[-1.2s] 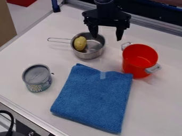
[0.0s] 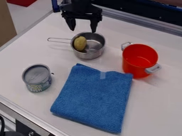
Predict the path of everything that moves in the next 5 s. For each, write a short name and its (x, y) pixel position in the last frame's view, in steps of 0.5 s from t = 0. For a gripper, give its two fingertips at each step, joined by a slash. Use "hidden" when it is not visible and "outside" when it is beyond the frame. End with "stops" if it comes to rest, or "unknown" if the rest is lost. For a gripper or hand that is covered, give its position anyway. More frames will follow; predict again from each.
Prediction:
yellow potato: (80, 43) (80, 43) (80, 43) (81, 44) (81, 44) (83, 44) (84, 44) (84, 41) (84, 33) (82, 25) (86, 34)
black robot gripper: (73, 31)/(94, 33) (74, 35)/(95, 37) (75, 38)/(95, 40) (74, 40)/(94, 42) (73, 42)/(93, 45) (72, 46)/(93, 48) (74, 48)/(92, 50) (77, 45)/(92, 46) (77, 37)/(92, 38) (75, 31)/(91, 32) (78, 40)/(95, 42)

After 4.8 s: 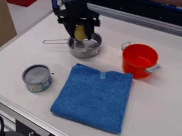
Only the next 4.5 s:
yellow potato: (81, 33) (93, 26) (106, 18) (114, 22) (115, 30) (115, 37) (114, 37) (114, 38) stops
black robot gripper: (73, 38)/(89, 40) (85, 32)/(102, 33) (99, 24)/(115, 23) (106, 28)/(122, 27) (107, 36)/(122, 35) (107, 42)/(123, 42) (107, 42)/(124, 42) (106, 43)/(125, 42) (107, 34)/(128, 33) (105, 24)/(127, 22)

